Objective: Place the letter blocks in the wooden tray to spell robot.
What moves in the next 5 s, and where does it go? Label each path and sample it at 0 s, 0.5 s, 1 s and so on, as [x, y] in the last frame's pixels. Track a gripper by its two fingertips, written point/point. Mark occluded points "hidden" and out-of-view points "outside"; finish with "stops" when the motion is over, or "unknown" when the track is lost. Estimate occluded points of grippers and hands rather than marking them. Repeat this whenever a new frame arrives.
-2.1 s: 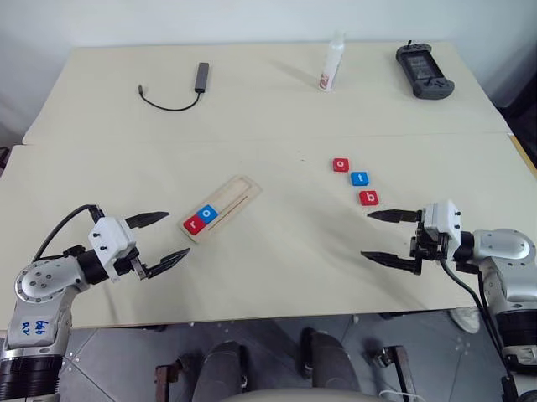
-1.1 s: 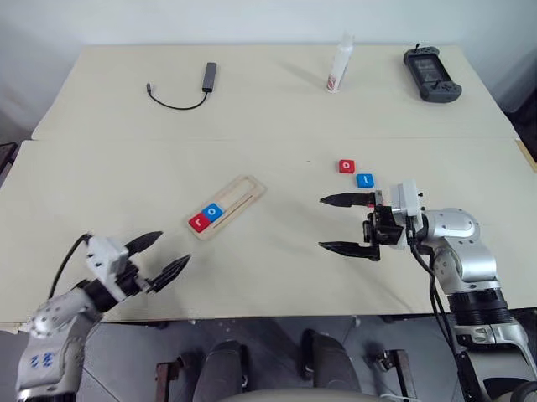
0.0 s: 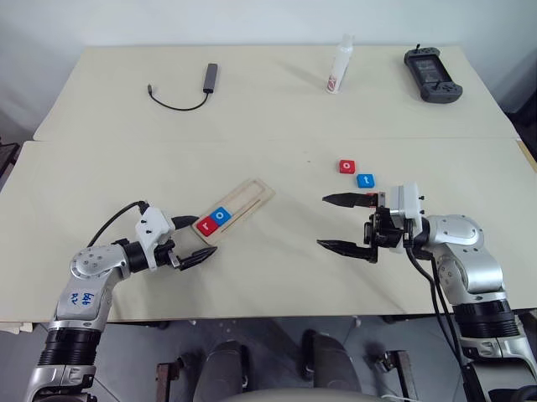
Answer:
wooden tray: [233, 211] [248, 214] [267, 219] [295, 228] [305, 232] stops
red letter r block: [207, 226] [220, 226] [235, 227] [263, 228] [274, 228] stops
blue letter o block: [221, 216] [235, 218] [252, 220] [281, 225] [293, 228] stops
red letter b block: [374, 200] [377, 201] [381, 202] [380, 201] [377, 201] [376, 200] [376, 200] [374, 199] [378, 199] [381, 199] [390, 204]
left gripper: [200, 218]/[217, 247] [215, 216]/[231, 245] [233, 215]/[246, 243] [262, 214]/[267, 247] [259, 211]/[263, 246] [245, 212]/[253, 247] [230, 213]/[243, 247] [218, 214]/[235, 247] [226, 214]/[242, 249] [234, 215]/[248, 252] [243, 216]/[254, 255]
right gripper: [322, 199]/[316, 241] [335, 199]/[327, 242] [351, 199]/[341, 242] [387, 215]/[371, 254] [426, 225]/[402, 259] [414, 204]/[389, 231] [402, 183]/[376, 203] [392, 166]/[364, 181] [390, 177]/[368, 190] [388, 189]/[373, 198] [393, 203]/[381, 210]

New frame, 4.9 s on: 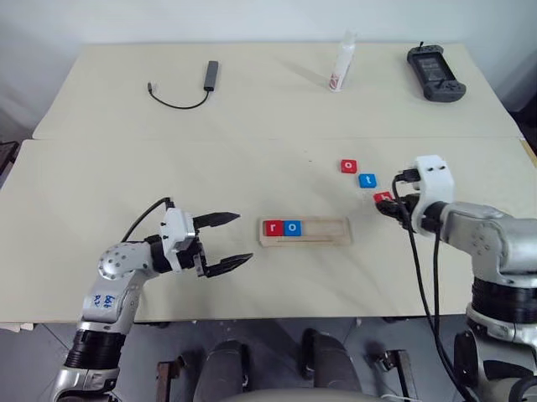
red letter b block: [383, 199] [386, 214] [382, 227] [384, 230] [359, 214] [321, 220] [311, 226] stops
left gripper: [241, 215]/[253, 254] [246, 219]/[256, 259] [249, 223]/[257, 265] [237, 221]/[250, 261] [232, 217]/[247, 256] [234, 217]/[249, 256] stops
right gripper: [387, 199]/[376, 205] [394, 207]/[382, 224] [396, 211]/[384, 241] [378, 214]/[375, 239] [353, 203]/[351, 223] [313, 210]/[313, 228] [301, 209]/[301, 240] [314, 218]/[314, 240] [318, 230]/[317, 240] [322, 226]/[321, 231] [321, 224]/[321, 227]

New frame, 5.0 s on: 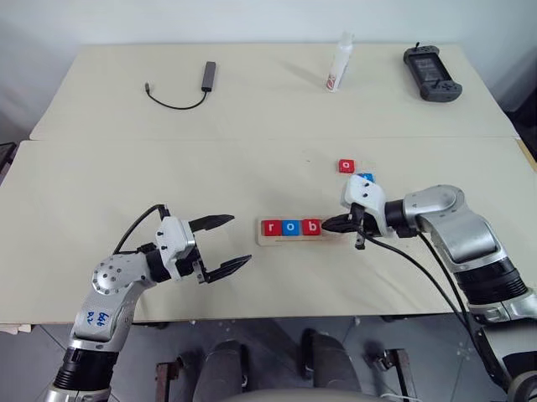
blue letter o block: [290, 228] [289, 228] [287, 227] [282, 227] stops
red letter b block: [311, 227] [305, 228] [304, 227] [298, 226] stops
red letter o block: [347, 166] [349, 167] [347, 167] [340, 165] [340, 164] [338, 163] [339, 164] [336, 163] [369, 180] [378, 229] [377, 229]
left gripper: [235, 217]/[252, 255] [235, 216]/[252, 255] [234, 208]/[248, 245] [235, 205]/[249, 242] [236, 207]/[253, 244] [237, 206]/[254, 243] [237, 208]/[255, 244] [236, 208]/[255, 244] [251, 206]/[267, 244] [263, 213]/[270, 255] [258, 219]/[266, 261]
right gripper: [321, 224]/[321, 227] [328, 224]/[328, 227] [451, 211]/[416, 238] [440, 197]/[406, 217] [390, 150]/[365, 170] [375, 152]/[351, 171] [345, 157]/[324, 169] [338, 158]/[328, 165] [372, 177]/[361, 183] [373, 228]/[361, 232] [381, 217]/[368, 254]

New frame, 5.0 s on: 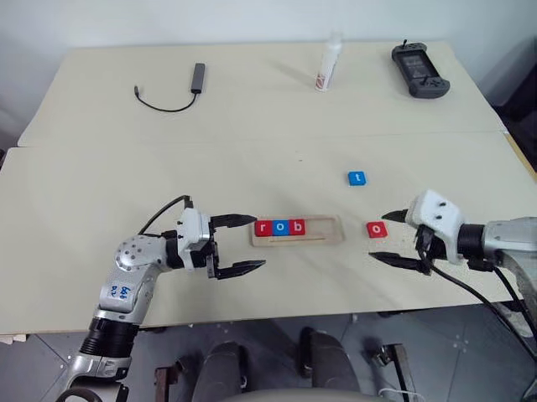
red letter o block: [377, 229] [379, 230] [363, 227] [325, 219] [320, 225] [320, 225] [320, 225] [318, 227] [316, 230] stops
blue letter t block: [357, 178] [360, 178] [357, 178] hidden [364, 180] [365, 180] [365, 180] hidden hidden [368, 181] [367, 180]
left gripper: [258, 219]/[266, 261] [253, 222]/[263, 265] [250, 220]/[263, 261] [249, 218]/[263, 258] [248, 219]/[262, 259] [248, 217]/[263, 257] [248, 215]/[263, 255] [249, 214]/[264, 254] [250, 213]/[264, 253] [249, 210]/[263, 250] [243, 204]/[259, 242]
right gripper: [381, 217]/[368, 254] [369, 219]/[371, 249] [354, 219]/[354, 236] [316, 209]/[316, 229] [314, 208]/[314, 239] [317, 217]/[317, 234] [321, 225]/[321, 228] [328, 221]/[328, 223] [333, 219]/[333, 221] [354, 209]/[352, 214] [380, 189]/[364, 199]

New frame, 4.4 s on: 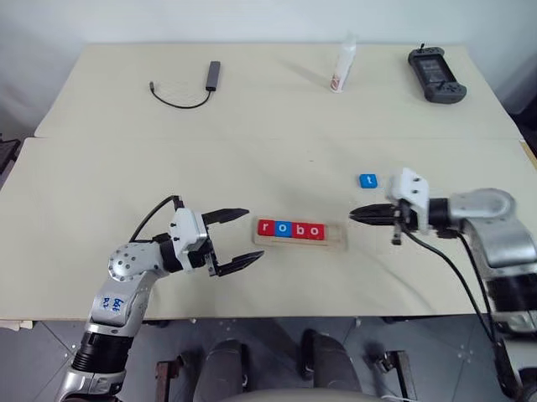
blue letter t block: [368, 181] [367, 181] [366, 180] [366, 180] [365, 180] [365, 180] [370, 185] [370, 216] stops
left gripper: [250, 211]/[264, 251] [244, 205]/[260, 243] [238, 199]/[256, 235] [231, 195]/[252, 229] [232, 196]/[253, 230] [234, 197]/[255, 232] [239, 199]/[258, 235] [248, 209]/[261, 248] [243, 215]/[253, 255] [242, 219]/[253, 260] [242, 222]/[253, 264]
right gripper: [349, 214]/[349, 217] [375, 193]/[362, 202] [400, 172]/[374, 187] [399, 157]/[369, 172] [382, 168]/[358, 180] [368, 177]/[352, 185] [374, 183]/[363, 191] [373, 215]/[362, 220] [395, 196]/[366, 215] [379, 203]/[365, 223] [367, 211]/[365, 229]

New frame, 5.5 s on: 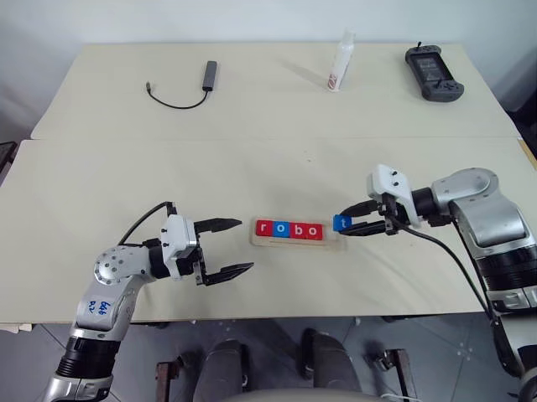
wooden tray: [299, 234] [298, 234] [296, 233] [297, 234] [295, 238] [294, 241] [292, 241] [288, 241] [284, 236] stops
red letter r block: [264, 228] [263, 228] [262, 228] [263, 232] [263, 242] [263, 250] [262, 253] [256, 249] [251, 234] [249, 224] [248, 225]
blue letter o block: [281, 229] [280, 229] [279, 229] [280, 231] [280, 238] [279, 243] [277, 245] [272, 242] [268, 233] [266, 227] [265, 228]
red letter b block: [298, 230] [297, 230] [296, 230] [296, 232] [296, 235] [294, 237] [291, 237] [287, 236] [284, 232] stops
red letter o block: [315, 232] [314, 232] [313, 231] [313, 231] [311, 232] [310, 231] [305, 229] [302, 231] [299, 231] stops
blue letter t block: [342, 223] [331, 234] [330, 233] [330, 232] [327, 229] [324, 225] [319, 222] [317, 225] [316, 231] [315, 235] [314, 238]
left gripper: [243, 222]/[254, 264] [242, 220]/[254, 260] [241, 223]/[254, 262] [241, 222]/[254, 262] [241, 222]/[254, 262] [241, 221]/[254, 260] [238, 218]/[253, 258] [225, 220]/[243, 258] [222, 219]/[240, 256] stops
right gripper: [340, 214]/[339, 233] [328, 219]/[329, 246] [338, 232]/[337, 250] [337, 238]/[336, 246] [333, 233]/[332, 238] [326, 229]/[326, 232] [321, 214]/[321, 217] [309, 213]/[309, 215] [307, 216]/[307, 219] [305, 220]/[305, 222] [292, 219]/[292, 221]

